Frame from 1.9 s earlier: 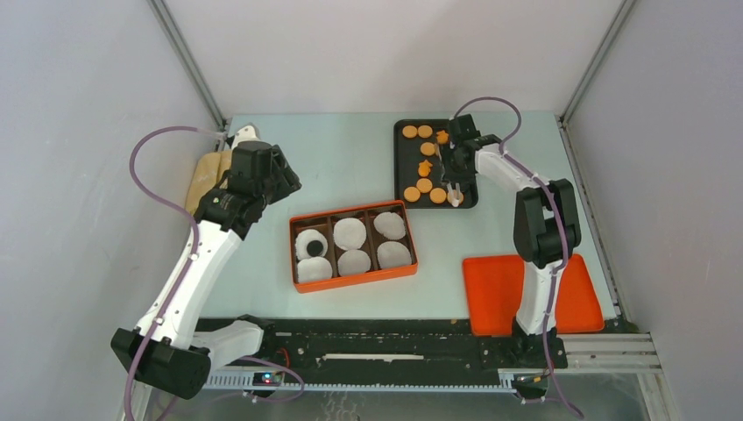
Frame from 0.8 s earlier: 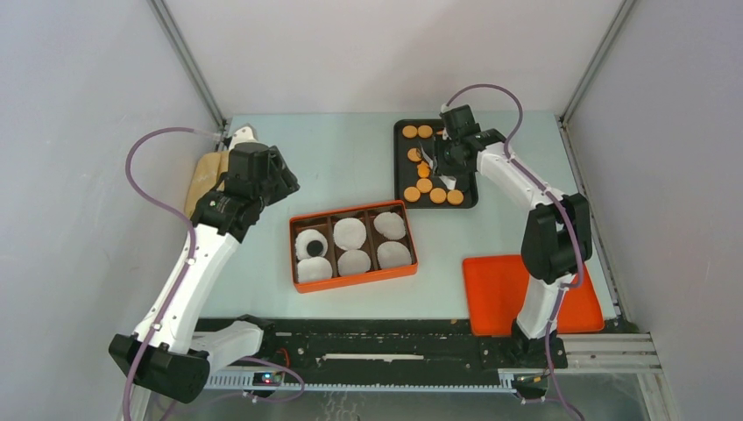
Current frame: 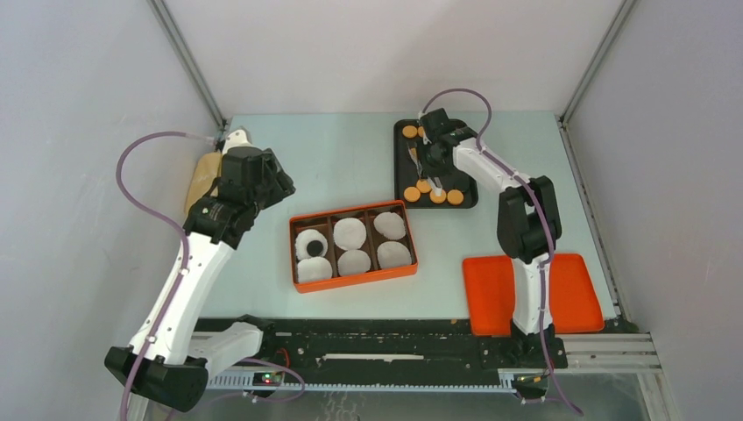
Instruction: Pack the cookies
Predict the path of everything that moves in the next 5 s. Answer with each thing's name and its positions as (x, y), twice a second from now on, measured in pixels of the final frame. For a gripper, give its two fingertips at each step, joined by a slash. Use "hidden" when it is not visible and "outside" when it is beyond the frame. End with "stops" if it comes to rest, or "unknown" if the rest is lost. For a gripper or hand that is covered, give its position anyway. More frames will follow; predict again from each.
metal tongs with white handle: (427, 171) (431, 180) (426, 164) (423, 178) (430, 181) (431, 180) (428, 182) (429, 176) (403, 188) (380, 241) (376, 243)
round orange cookie: (414, 155) (417, 155) (411, 166) (411, 166) (412, 166) (413, 164) (412, 162) (415, 161) (377, 162) (353, 225) (351, 231)
right gripper: (423, 176)/(437, 170) (424, 183)/(438, 178) (421, 170)/(435, 162) (418, 186)/(432, 176) (426, 188)/(439, 181) (426, 187)/(439, 180) (422, 185)/(435, 180) (424, 179)/(436, 175) (403, 196)/(411, 188) (382, 248)/(389, 238) (376, 248)/(384, 238)

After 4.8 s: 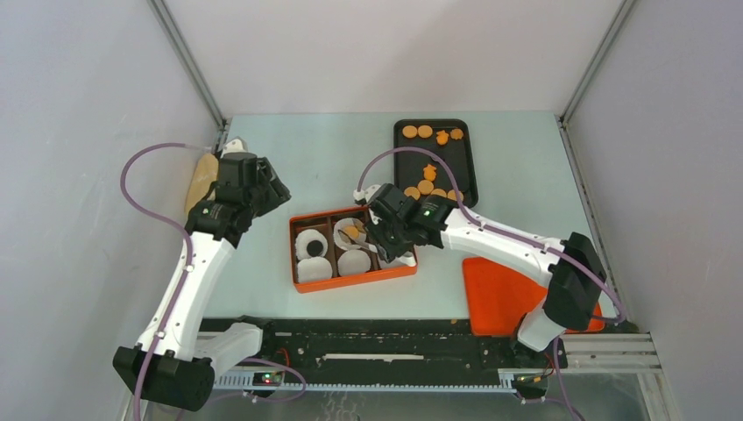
metal tongs with white handle: (377, 245) (373, 238) (409, 192) (437, 177) (448, 170) (431, 187) (414, 205) (402, 226) (409, 233) (413, 228) (430, 208)
round black cookie: (438, 157) (438, 157) hidden (438, 157) (440, 154) (417, 170) (393, 186) (378, 208) (388, 224) (390, 228) (391, 230)
right gripper: (377, 250)/(384, 240) (374, 245)/(382, 234) (406, 205)/(419, 196) (433, 186)/(446, 180) (442, 176)/(455, 172) (428, 194)/(439, 189) (414, 214)/(423, 206) (403, 236)/(412, 227) (409, 242)/(418, 233) (413, 238)/(423, 229) (427, 216)/(438, 209)

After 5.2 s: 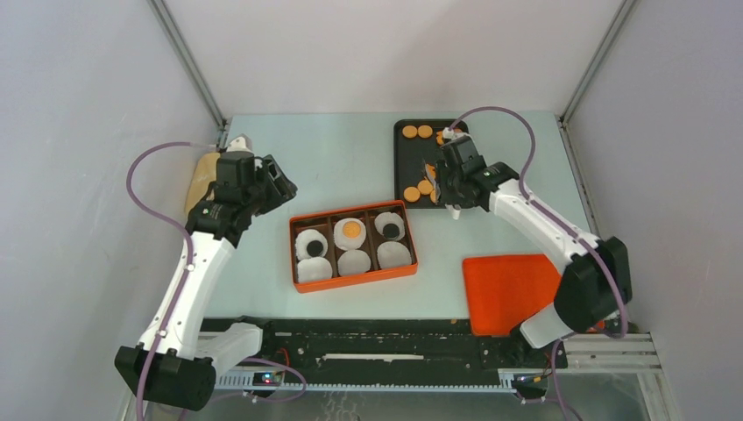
metal tongs with white handle: (442, 192) (440, 188) (439, 188) (440, 190) (434, 185) (443, 188) (466, 203) (466, 203) (459, 190) (457, 185) (457, 182)
right gripper: (439, 199)/(450, 193) (435, 193)/(447, 188) (433, 193)/(446, 188) (435, 195)/(447, 190) (430, 192)/(443, 186) (438, 196)/(452, 191) (459, 208)/(474, 204) (459, 206)/(475, 204) (452, 194)/(467, 192) (451, 189)/(466, 187) (452, 185)/(466, 183)

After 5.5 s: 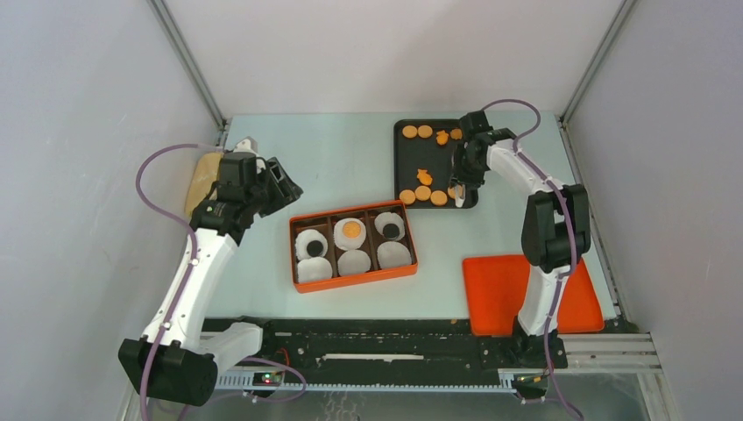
metal tongs with white handle: (457, 178) (454, 173) (400, 212) (356, 278) (346, 277) (346, 276) (361, 254) (403, 199) (438, 180) (458, 189) (462, 198)
round black cookie: (457, 156) (446, 156) (371, 194) (323, 268) (312, 270) stops
left gripper: (303, 191)/(294, 200) (301, 191)/(291, 200) (289, 192)/(281, 200) (283, 192)/(275, 200) (284, 192)/(275, 200) (286, 192)/(277, 200) (289, 191)/(279, 200) (292, 189)/(281, 199) (294, 188)/(284, 198) stops
right gripper: (453, 180)/(466, 179) (450, 180)/(462, 175) (402, 221)/(410, 212) (361, 286)/(364, 274) (352, 285)/(355, 273) (352, 285)/(356, 272) (366, 263)/(372, 251) (404, 211)/(415, 200) (435, 187)/(448, 181) (453, 195)/(467, 190) (456, 202)/(470, 198)

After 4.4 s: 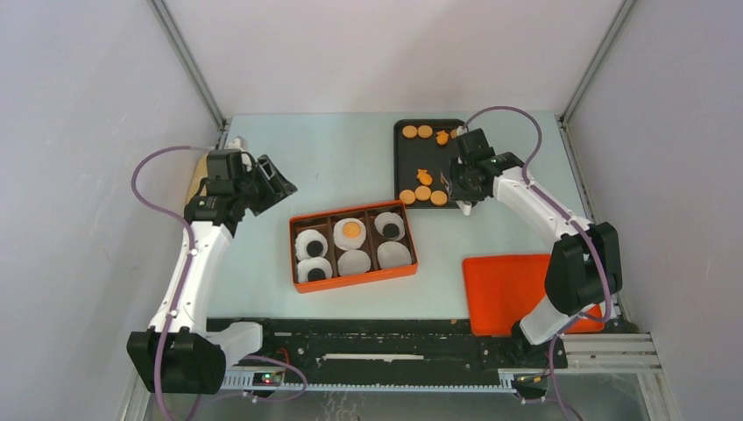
metal tongs with white handle: (457, 188) (462, 196) (462, 208) (461, 205) (456, 195) (438, 203) (435, 207) (444, 185) (455, 176) (455, 184) (451, 177)
round orange cookie: (423, 193) (423, 192) (423, 190) (423, 190) (423, 190) (423, 190) (421, 188) hidden (445, 160) stops
fish-shaped orange cookie: (425, 177) (425, 177) (425, 177) (425, 177) (425, 177) (425, 177) (424, 176) (428, 157) stops
right gripper: (452, 194)/(466, 190) (456, 201)/(470, 196) (456, 211)/(470, 207) (456, 209)/(469, 205) (454, 201)/(465, 195) (434, 209)/(447, 202) (430, 213)/(444, 206) (438, 189)/(452, 184) (448, 180)/(463, 177) (449, 188)/(463, 186) (444, 179)/(458, 176)

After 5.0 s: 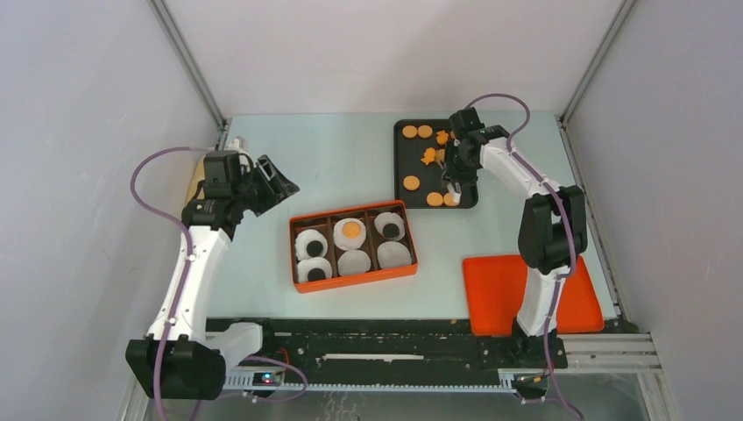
metal tongs with white handle: (450, 177) (449, 177) (453, 167) (418, 205) (380, 253) (380, 268) (380, 266) (395, 234) (429, 199) (429, 205) (428, 209)
round orange cookie: (443, 155) (447, 154) (444, 153) (399, 190) (355, 240) (356, 257) (354, 264) stops
right gripper: (443, 178)/(457, 176) (443, 176)/(456, 174) (451, 173)/(461, 167) (419, 213)/(426, 204) (382, 261)/(388, 250) (383, 274)/(388, 263) (384, 273)/(389, 261) (397, 243)/(406, 231) (426, 206)/(439, 199) (423, 210)/(437, 204) (423, 213)/(435, 207)

